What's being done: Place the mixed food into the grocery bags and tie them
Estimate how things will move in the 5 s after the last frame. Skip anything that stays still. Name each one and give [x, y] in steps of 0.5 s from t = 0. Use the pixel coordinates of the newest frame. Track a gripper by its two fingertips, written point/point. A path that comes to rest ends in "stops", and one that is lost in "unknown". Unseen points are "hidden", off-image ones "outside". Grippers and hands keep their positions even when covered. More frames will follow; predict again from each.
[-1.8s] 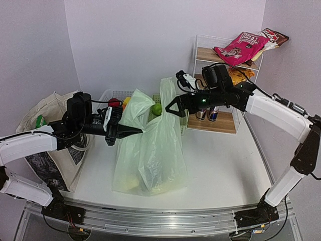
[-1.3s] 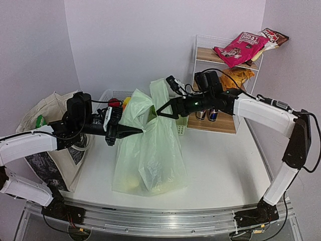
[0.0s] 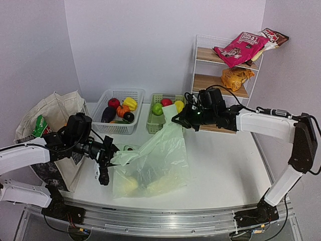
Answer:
light green plastic bag: [154, 164] [153, 162] [152, 160] [151, 158] stops
robot's left gripper: [129, 161]/[129, 161] [133, 151]/[133, 151] [143, 143]/[143, 143] [148, 138]/[148, 138] [149, 138]/[149, 138] [150, 137]/[150, 137] [151, 139]/[151, 139] [137, 120]/[134, 135] [137, 101]/[136, 117] [148, 110]/[144, 125] [152, 121]/[152, 121]
robot's right gripper: [174, 119]/[174, 119] [160, 120]/[160, 120] [154, 123]/[154, 123] [155, 126]/[155, 126] [156, 127]/[158, 124] [158, 129]/[160, 125] [154, 125]/[155, 125] [155, 124]/[155, 124] [155, 124]/[155, 124] [156, 122]/[156, 122] [156, 121]/[156, 121]

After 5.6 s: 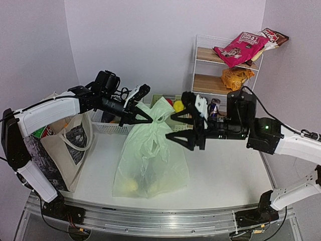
light green plastic bag: [151, 157] [151, 157] [151, 158] [151, 160] [151, 160] [151, 160] [151, 159] [153, 159] [155, 160] stops
robot's left gripper: [152, 121]/[152, 121] [152, 121]/[152, 121] [154, 121]/[154, 121] [155, 120]/[155, 120] [156, 122]/[156, 122] [158, 121]/[158, 121] [158, 120]/[158, 120] [158, 119]/[157, 120] [154, 111]/[154, 125] [160, 126]/[156, 140] [162, 134]/[161, 141]
robot's right gripper: [167, 134]/[172, 117] [152, 137]/[156, 118] [153, 134]/[157, 116] [154, 137]/[155, 117] [157, 142]/[156, 122] [157, 138]/[156, 119] [150, 132]/[151, 122] [154, 127]/[154, 127] [158, 131]/[158, 131] [162, 132]/[162, 132] [161, 134]/[161, 134]

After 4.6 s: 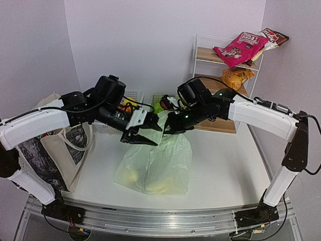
robot's left gripper: [161, 130]/[157, 143] [161, 133]/[160, 139] [157, 134]/[156, 142] [156, 136]/[155, 145] [153, 134]/[151, 141] [150, 124]/[151, 126] [152, 134]/[152, 136] [150, 132]/[150, 135] [149, 134]/[149, 134] [147, 131]/[144, 135] [145, 137]/[143, 140]
robot's right gripper: [162, 132]/[162, 132] [161, 135]/[161, 135] [162, 136]/[162, 136] [159, 129]/[159, 129] [157, 129]/[157, 129] [155, 127]/[155, 127] [152, 127]/[152, 127] [150, 131]/[150, 131] [149, 131]/[149, 131] [147, 136]/[147, 136] [147, 139]/[147, 139]

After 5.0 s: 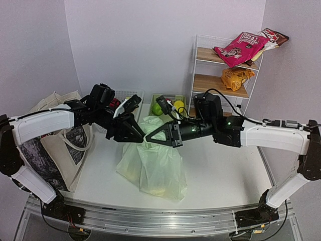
robot's right gripper: [147, 139]/[147, 139] [147, 137]/[147, 137] [147, 138]/[148, 137] [147, 140]/[152, 136] [154, 136]/[154, 136] [152, 135]/[152, 135] [149, 134]/[149, 134] [151, 134]/[151, 134] stops

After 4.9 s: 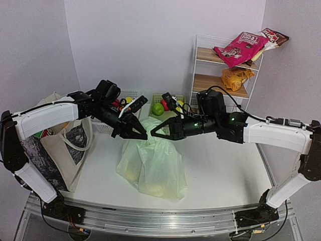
light green plastic bag: [153, 162] [153, 163] [152, 166] [151, 169] [151, 171] [151, 171] stops
robot's left gripper: [148, 137]/[148, 137] [148, 138]/[148, 138] [144, 138]/[144, 138] [142, 143]/[142, 143] [141, 148]/[141, 148] [141, 148]/[141, 148] [136, 144]/[136, 144] [132, 142]/[132, 142] [130, 146]/[130, 146] [126, 148]/[126, 148] [126, 147]/[126, 147]
robot's right gripper: [151, 134]/[151, 134] [151, 138]/[155, 137] [161, 117]/[168, 115] [153, 113]/[165, 119] [149, 120]/[160, 128] [147, 129]/[149, 130] [164, 129]/[164, 129] [168, 131]/[168, 131] [174, 136]/[174, 136] [183, 143]/[183, 143] [177, 137]/[180, 138]

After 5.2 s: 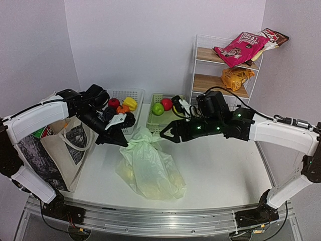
robot's left gripper: [127, 145]/[127, 145] [128, 146]/[128, 146] [130, 142]/[130, 142] [130, 140]/[130, 143] [128, 139]/[130, 142] [133, 144]/[135, 145] [137, 149]/[137, 149] [135, 149]/[135, 149] stops
robot's right gripper: [161, 135]/[171, 132] [141, 144]/[154, 138] [140, 144]/[148, 140] [143, 143]/[143, 143] [145, 141]/[145, 141] [146, 141]/[146, 141] [146, 141]/[146, 141] [146, 141]/[154, 136] [162, 145]/[164, 133] [159, 144]/[160, 131] [156, 140]/[156, 140]

